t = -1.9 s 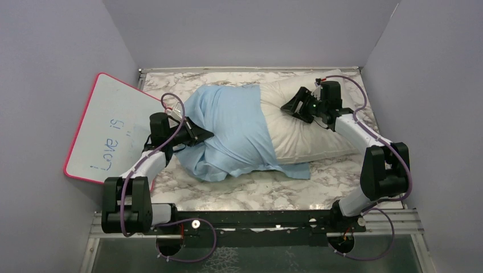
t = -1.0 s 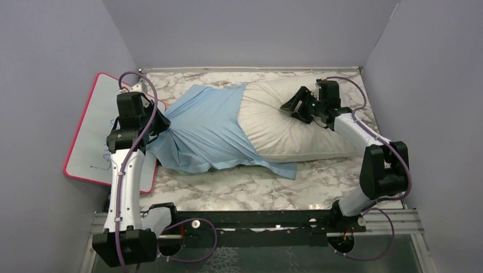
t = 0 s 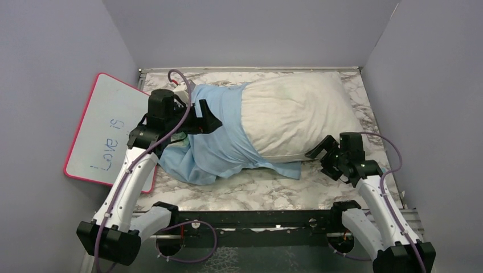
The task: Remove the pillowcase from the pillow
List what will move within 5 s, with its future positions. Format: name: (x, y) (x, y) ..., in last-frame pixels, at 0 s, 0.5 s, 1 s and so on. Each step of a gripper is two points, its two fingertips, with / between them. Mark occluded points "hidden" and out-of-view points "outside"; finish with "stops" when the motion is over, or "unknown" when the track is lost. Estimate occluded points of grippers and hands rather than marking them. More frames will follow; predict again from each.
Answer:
robot's left gripper: (205, 122)/(221, 122) (216, 158)/(228, 158) (227, 177)/(238, 173) (241, 171)/(250, 165) (236, 164)/(244, 157) (235, 159)/(235, 159) (224, 165)/(224, 165) (230, 170)/(230, 170) (232, 170)/(232, 170) (233, 170)/(233, 170) (226, 163)/(226, 163)
robot's right gripper: (307, 154)/(321, 169) (303, 138)/(308, 145) (302, 136)/(307, 143) (301, 137)/(307, 143) (301, 137)/(307, 144) (303, 135)/(309, 142) (318, 120)/(321, 122) (302, 133)/(315, 143) (291, 157)/(299, 168) (293, 136)/(299, 146) (306, 117)/(306, 118)

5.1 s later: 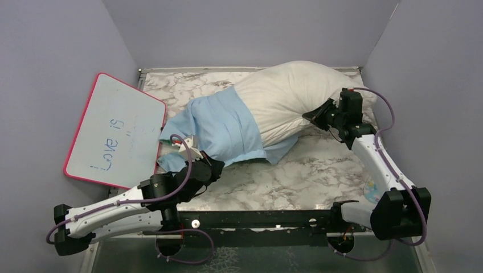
white pillow: (280, 112) (279, 114) (282, 120) (282, 122) (282, 122) (284, 124) stops
light blue pillowcase: (217, 131) (214, 136) (215, 143) (215, 145) (215, 145) (215, 146) (216, 147) (216, 147) (216, 151) stops
robot's left gripper: (222, 163)/(222, 163) (204, 163)/(204, 163) (201, 162)/(220, 161) (209, 137)/(230, 136) (193, 95)/(210, 89) (187, 92)/(200, 84) (196, 95)/(207, 90) (202, 104)/(206, 102) (188, 110)/(188, 110) (181, 112)/(182, 111) (182, 111)/(182, 111)
robot's right gripper: (307, 116)/(307, 116) (310, 120)/(310, 121) (311, 140)/(312, 141) (308, 139)/(317, 143) (297, 96)/(308, 98) (268, 111)/(277, 111) (271, 120)/(279, 121) stops

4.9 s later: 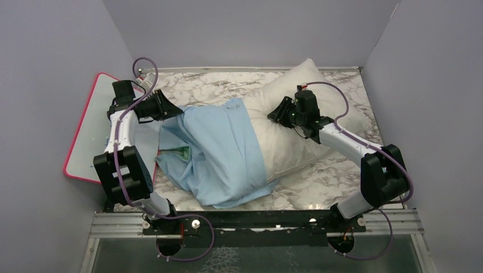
light blue pillowcase: (215, 154) (214, 155) (211, 156) (210, 159) (210, 160) stops
robot's left gripper: (181, 111)/(182, 110) (158, 110)/(158, 110) (149, 118)/(149, 118) (151, 114)/(158, 110) (191, 111)/(206, 110) (224, 146)/(238, 150) (233, 169)/(246, 175) (238, 177)/(238, 177) (228, 179)/(228, 179) (216, 175)/(227, 177) (239, 157)/(252, 158)
robot's right gripper: (270, 118)/(276, 121) (276, 115)/(282, 118) (280, 114)/(285, 117) (286, 115)/(294, 118) (295, 140)/(310, 146) (290, 161)/(303, 169) (286, 158)/(294, 164) (289, 160)/(290, 160) (294, 152)/(294, 152) (296, 148)/(296, 148) (296, 152)/(296, 152)

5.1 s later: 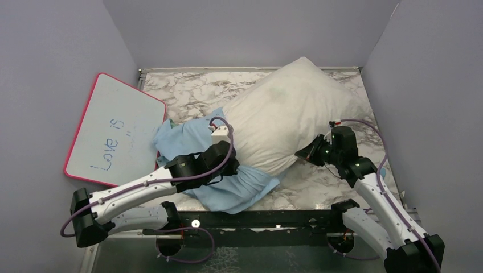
light blue pillowcase: (209, 164) (210, 162) (208, 161) (207, 159) (207, 159) (205, 157) (201, 154) (198, 153) (198, 155) (199, 158) (200, 160)
robot's left gripper: (238, 163)/(238, 163) (220, 175)/(225, 175) (243, 195)/(255, 201) (265, 189)/(281, 204) (264, 182)/(274, 196) (260, 189)/(260, 189) (243, 191)/(243, 191) (222, 193)/(222, 193) (221, 182)/(222, 182) (218, 153)/(241, 158) (220, 144)/(229, 145)
robot's right gripper: (298, 153)/(298, 153) (295, 150)/(296, 150) (296, 149)/(296, 149) (296, 149)/(296, 149) (297, 149)/(297, 149) (297, 147)/(297, 147) (297, 139)/(297, 139) (307, 130)/(307, 130) (303, 137)/(309, 140) (294, 153)/(305, 158) (288, 167)/(297, 171)

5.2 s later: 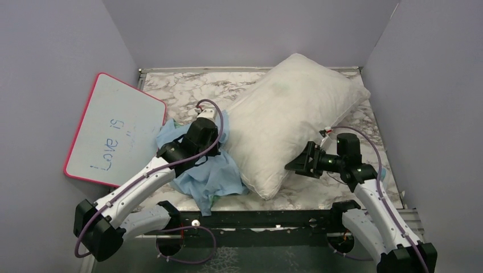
white pillow: (282, 122) (281, 118) (282, 119) (283, 120) (284, 120) (288, 116) (291, 112) (297, 100) (296, 93) stops
light blue pillowcase: (200, 161) (203, 164) (205, 165) (207, 166) (209, 166) (212, 165) (214, 165) (222, 158) (220, 158) (220, 158) (215, 157)
robot's left gripper: (219, 144)/(219, 144) (184, 138)/(184, 138) (187, 143)/(198, 141) (201, 154)/(214, 152) (201, 152)/(214, 150) (198, 150)/(211, 147) (197, 149)/(210, 147) (196, 146)/(212, 144) (234, 150)/(250, 153) (253, 154)/(268, 157) (255, 153)/(255, 153)
robot's right gripper: (286, 166)/(295, 171) (292, 156)/(293, 156) (313, 143)/(313, 144) (302, 132)/(315, 134) (245, 158)/(258, 145) (245, 165)/(260, 147) (258, 151)/(258, 151) (271, 108)/(272, 108) (272, 91)/(272, 91) stops

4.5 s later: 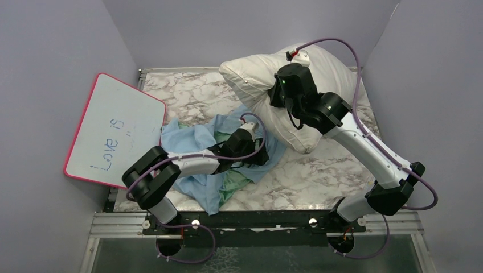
white pillow: (296, 93) (296, 94) (295, 97) (289, 104) (280, 112) (278, 116) (280, 117) (283, 113) (286, 109) (286, 112) (289, 122)
light blue pillowcase: (220, 158) (215, 157) (207, 154) (185, 149) (185, 156) stops
robot's left gripper: (253, 154)/(268, 157) (255, 153)/(256, 153) (218, 123)/(218, 123) (161, 114)/(161, 114) (167, 127)/(187, 121) (205, 133)/(221, 132) (229, 147)/(244, 146) (226, 131)/(242, 130) (230, 131)/(230, 131) (229, 133)/(229, 133) (224, 127)/(224, 127)
robot's right gripper: (272, 91)/(272, 91) (273, 91)/(274, 91) (276, 96)/(277, 96) (253, 117)/(253, 117) (245, 106)/(265, 102) (329, 68)/(350, 77) (315, 92)/(320, 95) (316, 135)/(323, 138) (316, 116)/(334, 128) (313, 122)/(313, 122) (315, 151)/(315, 151)

